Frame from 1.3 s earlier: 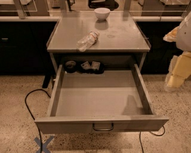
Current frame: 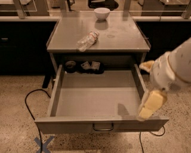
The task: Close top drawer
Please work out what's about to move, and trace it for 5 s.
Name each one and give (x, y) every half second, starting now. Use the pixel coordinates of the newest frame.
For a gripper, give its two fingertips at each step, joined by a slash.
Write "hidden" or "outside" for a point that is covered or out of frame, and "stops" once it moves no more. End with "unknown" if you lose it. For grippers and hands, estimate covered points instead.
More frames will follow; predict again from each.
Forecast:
grey drawer with metal handle: (100, 97) (100, 97) (100, 97) (100, 97) (100, 97) (100, 97) (100, 97) (100, 97) (100, 97) (100, 97) (100, 91)
robot gripper with yellow fingers: (140, 66)/(141, 119) (135, 81)/(135, 133) (130, 95)/(129, 146) (125, 103)/(124, 151) (120, 114)/(121, 152) (120, 115)/(120, 152) (120, 115)/(121, 152) (119, 120)/(121, 152) (120, 124)/(121, 152) (120, 125)/(123, 152) (120, 117)/(122, 152)

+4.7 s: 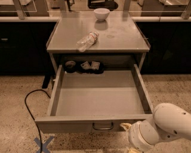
grey drawer with metal handle: (100, 96) (100, 88) (100, 86) (99, 82) (99, 77) (99, 77) (99, 77) (99, 74) (98, 70) (98, 69) (98, 67)
robot gripper with yellow fingers: (121, 125)/(123, 152) (120, 114)/(121, 151) (118, 108)/(119, 148) (110, 99)/(113, 134) (104, 87)/(107, 121) (107, 87)/(110, 122) (109, 87)/(111, 122) (109, 84)/(111, 115) (108, 76)/(110, 106) (111, 73)/(112, 101) (113, 71)/(113, 97)

